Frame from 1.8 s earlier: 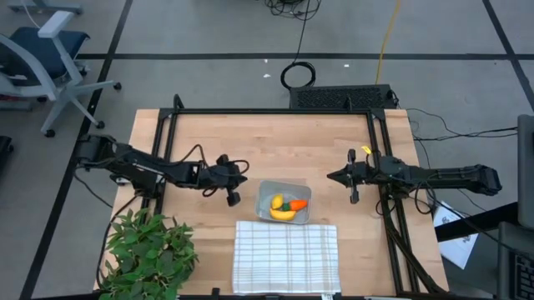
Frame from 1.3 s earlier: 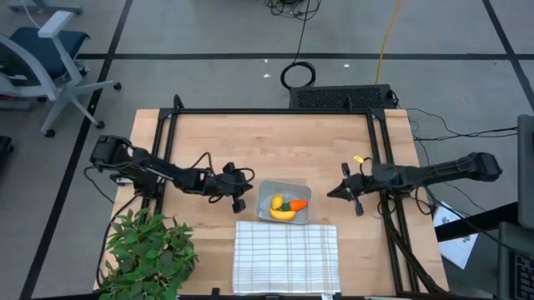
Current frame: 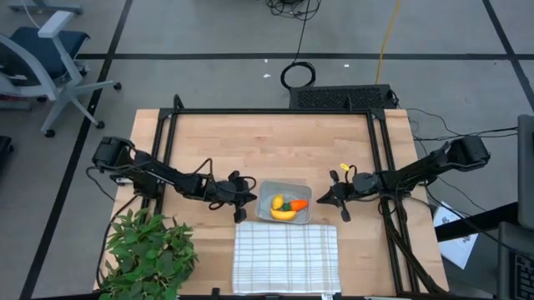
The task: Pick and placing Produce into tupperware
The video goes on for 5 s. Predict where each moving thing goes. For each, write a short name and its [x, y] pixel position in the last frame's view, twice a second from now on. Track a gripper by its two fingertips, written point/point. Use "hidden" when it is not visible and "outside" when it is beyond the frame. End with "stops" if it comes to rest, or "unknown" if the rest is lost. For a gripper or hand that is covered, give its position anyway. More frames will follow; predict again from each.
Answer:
gray tupperware container: [284, 203] [288, 202] [290, 202] [290, 202] [290, 201] [290, 201] [291, 200] [294, 200] stops
yellow toy lemon: [277, 202] [281, 202] [283, 202] [283, 202] [283, 201] [283, 201] [284, 200] [286, 200] [288, 199] [286, 197] [283, 194]
orange toy carrot: [295, 205] [300, 204] [302, 203] [302, 203] [302, 203] [301, 202] [302, 202] [304, 201] stops
yellow toy banana: [283, 214] [287, 214] [290, 214] [290, 214] [290, 214] [290, 213] [290, 213] [292, 212] stops

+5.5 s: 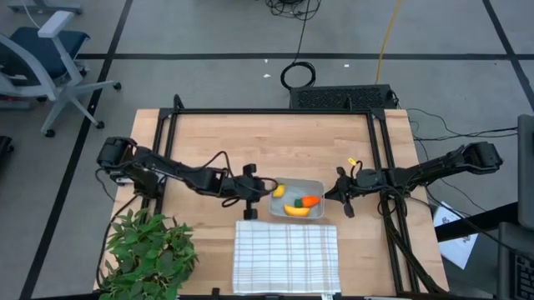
yellow toy lemon: [279, 191] [284, 196] [287, 198] stops
robot's left gripper: [270, 194]/[270, 194] [277, 194]/[277, 195] [278, 194]/[278, 194] [282, 193]/[282, 195] [269, 182]/[269, 184] [267, 183]/[267, 184] [267, 183]/[267, 185] [267, 183]/[267, 185] [264, 171]/[264, 173] [252, 161]/[252, 163] [235, 164]/[235, 166]
robot's right gripper: [323, 197]/[323, 197] [323, 197]/[323, 197] [323, 197]/[323, 197] [325, 197]/[325, 197] [324, 192]/[324, 192] [323, 185]/[323, 185] [322, 184]/[322, 184] [321, 182]/[321, 182] [325, 175]/[325, 175] [329, 172]/[329, 172] [332, 172]/[332, 172]

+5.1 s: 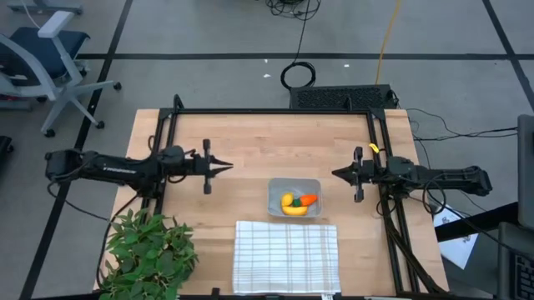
robot's left gripper: [234, 165]/[234, 167] [227, 164]/[227, 165] [218, 167]/[218, 167] [214, 170]/[214, 170] [213, 174]/[213, 174] stops

